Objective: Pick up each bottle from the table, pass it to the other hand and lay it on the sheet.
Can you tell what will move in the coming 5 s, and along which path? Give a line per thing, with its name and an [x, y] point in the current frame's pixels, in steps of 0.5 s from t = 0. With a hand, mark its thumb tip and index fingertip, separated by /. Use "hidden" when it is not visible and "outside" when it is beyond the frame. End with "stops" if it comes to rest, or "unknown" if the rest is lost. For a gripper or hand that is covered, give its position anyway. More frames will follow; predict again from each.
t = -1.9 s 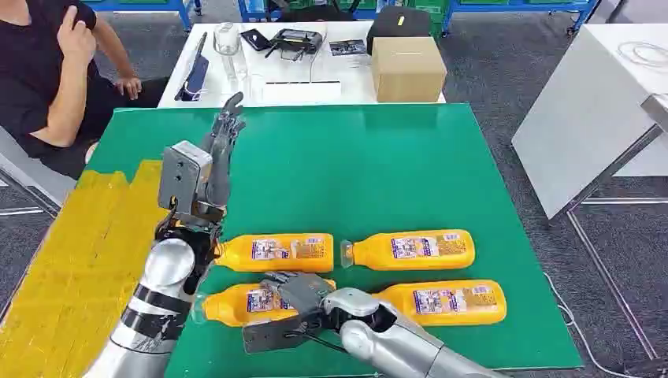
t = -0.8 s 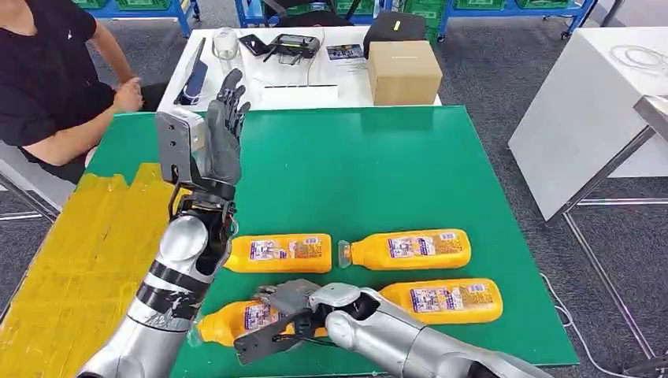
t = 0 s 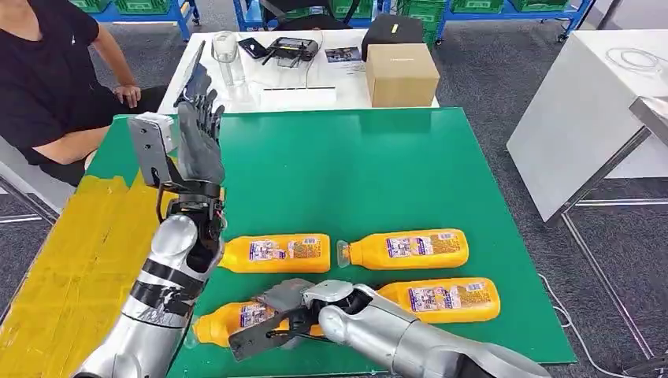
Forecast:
orange bottle with clear cap: [257, 322] [256, 303] [256, 289] [288, 272] [316, 260] [331, 258] [336, 255] [340, 252] [333, 250] [316, 249] [297, 250]
left robot hand: [185, 103]/[200, 66] [123, 99]/[133, 70] [88, 115]/[92, 91] [146, 147]/[136, 126] [192, 177]/[173, 151] [213, 201]/[194, 162] [222, 217]/[210, 173] [232, 233]/[225, 185] [242, 242]/[239, 192] [252, 246]/[251, 196] [254, 251]/[256, 197]
right robot hand: [269, 344]/[254, 298] [268, 330]/[259, 277] [257, 317]/[265, 265] [285, 308]/[307, 255] [309, 302]/[339, 244] [323, 301]/[351, 236] [328, 297]/[355, 232] [333, 292]/[359, 227] [328, 289]/[349, 225] [316, 288]/[330, 223] [301, 285]/[307, 225]

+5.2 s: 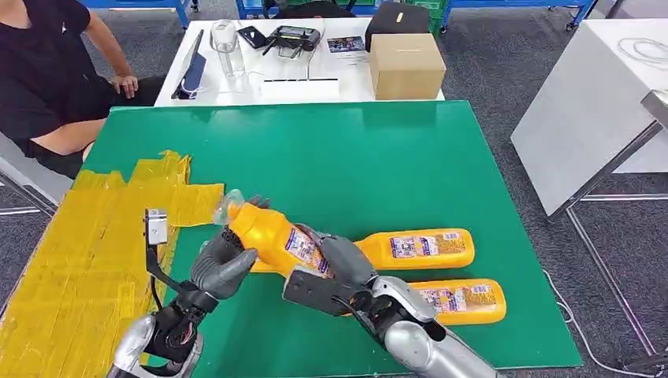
orange bottle with clear cap: [289, 251] [270, 252] [263, 254] [260, 258] [261, 260] [263, 263] [263, 264] [264, 267] [257, 268] [238, 250] [202, 218]
left robot hand: [254, 253]/[257, 197] [250, 252]/[254, 198] [249, 246]/[253, 193] [248, 245]/[252, 192] [247, 240]/[250, 199] [247, 236]/[244, 209] [247, 236]/[234, 213] [249, 239]/[234, 216] [246, 242]/[229, 218] [232, 232]/[204, 204] [209, 207]/[173, 181]
right robot hand: [294, 284]/[297, 227] [280, 286]/[282, 229] [273, 286]/[271, 227] [268, 287]/[264, 227] [268, 289]/[264, 229] [269, 291]/[265, 232] [269, 292]/[264, 234] [263, 297]/[261, 232] [263, 303]/[262, 236] [269, 304]/[268, 237] [276, 298]/[276, 230]

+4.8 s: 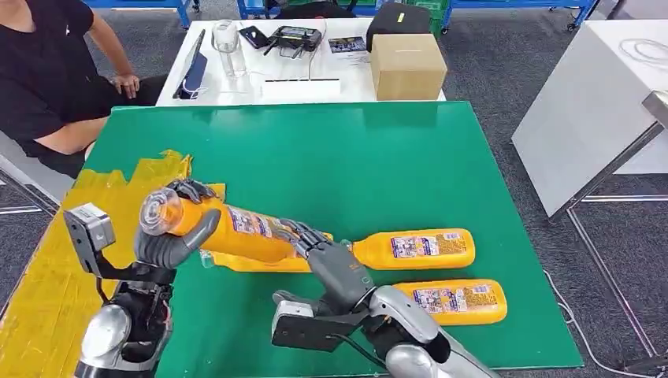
orange bottle with clear cap: [221, 227] [173, 204] [139, 187] [174, 197] [176, 199] [168, 201] [173, 210] [182, 215] stops
left robot hand: [216, 214]/[177, 184] [199, 197]/[166, 176] [182, 204]/[171, 175] [207, 239]/[221, 195] [212, 226]/[225, 188] [207, 219]/[217, 185] [209, 226]/[219, 192] [216, 234]/[228, 196] [217, 237]/[226, 195] [216, 230]/[220, 186] [208, 216]/[212, 168]
right robot hand: [276, 297]/[276, 230] [277, 301]/[276, 231] [279, 304]/[276, 232] [280, 304]/[275, 234] [276, 303]/[271, 234] [274, 303]/[268, 234] [274, 302]/[270, 234] [273, 300]/[271, 233] [269, 294]/[267, 229] [267, 285]/[265, 222] [280, 279]/[279, 220]

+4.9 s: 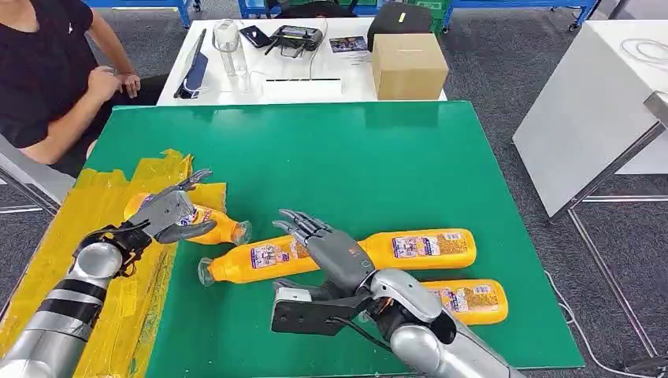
orange bottle with clear cap: [186, 219] [182, 213] [172, 183] [122, 71] [184, 79] stops
left robot hand: [213, 223]/[211, 172] [188, 185]/[217, 152] [170, 154]/[224, 136] [184, 156]/[240, 137] [183, 147]/[243, 127] [189, 147]/[250, 127] [194, 145]/[257, 126] [198, 145]/[262, 124] [199, 143]/[264, 123] [201, 141]/[266, 120] [195, 133]/[258, 111]
right robot hand: [276, 283]/[273, 222] [299, 265]/[301, 210] [318, 251]/[325, 200] [305, 254]/[315, 212] [286, 261]/[295, 217] [288, 270]/[298, 226] [287, 275]/[297, 233] [284, 282]/[293, 236] [283, 284]/[292, 238] [284, 285]/[292, 241] [287, 285]/[294, 244]
human hand on the left: [111, 70]/[119, 81] [127, 129]/[128, 154] [141, 157]/[151, 190] [139, 92]/[164, 103] [175, 99]/[191, 115] [109, 49]/[124, 63] outside outside outside outside outside

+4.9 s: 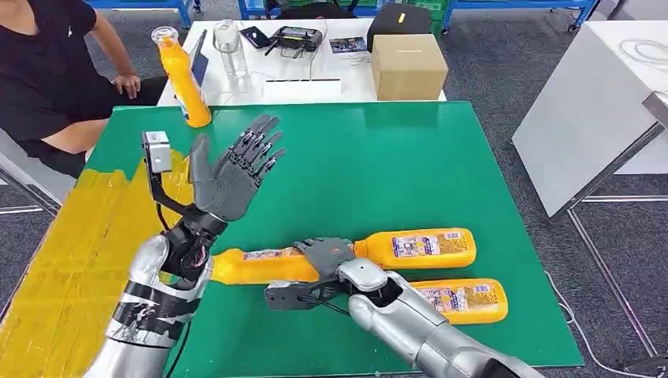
orange bottle with clear cap: [263, 265] [262, 265] [261, 265] [255, 265] [256, 256] [258, 250] [264, 222] [280, 185] [295, 157] [289, 149] [276, 152]
left robot hand: [202, 136]/[268, 116] [166, 121]/[218, 94] [130, 107]/[169, 71] [50, 99]/[69, 65] [43, 103]/[62, 73] [43, 104]/[63, 75] [69, 110]/[98, 88] [86, 113]/[120, 94] [154, 135]/[179, 117] [208, 167]/[209, 127] [235, 178]/[220, 138]
right robot hand: [287, 285]/[294, 244] [287, 285]/[294, 244] [286, 285]/[293, 244] [279, 284]/[287, 246] [281, 276]/[288, 241] [282, 272]/[291, 238] [289, 251]/[299, 217] [307, 225]/[316, 189] [324, 207]/[336, 166] [318, 201]/[334, 154] [309, 204]/[324, 157]

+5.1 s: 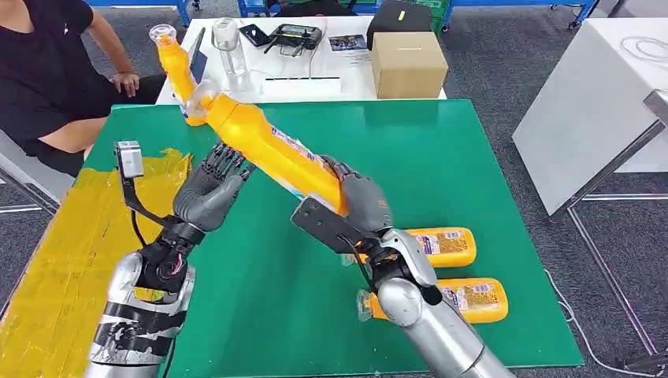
orange bottle with clear cap: [273, 152] [250, 163] [231, 172] [226, 170] [222, 168] [220, 168] [219, 170] [205, 173] [180, 193] [164, 234] [167, 260]
left robot hand: [239, 179]/[222, 140] [244, 180]/[237, 132] [247, 180]/[248, 127] [244, 178]/[242, 133] [241, 176]/[236, 138] [240, 175]/[232, 142] [243, 180]/[233, 147] [237, 193]/[211, 153] [197, 214]/[179, 169] [167, 254]/[177, 209] [173, 278]/[182, 236]
right robot hand: [307, 205]/[322, 158] [288, 216]/[302, 165] [273, 225]/[285, 171] [269, 223]/[282, 170] [265, 221]/[278, 170] [263, 221]/[275, 170] [265, 232]/[277, 177] [293, 257]/[307, 190] [361, 269]/[373, 198] [425, 302]/[435, 230] [410, 310]/[422, 233]

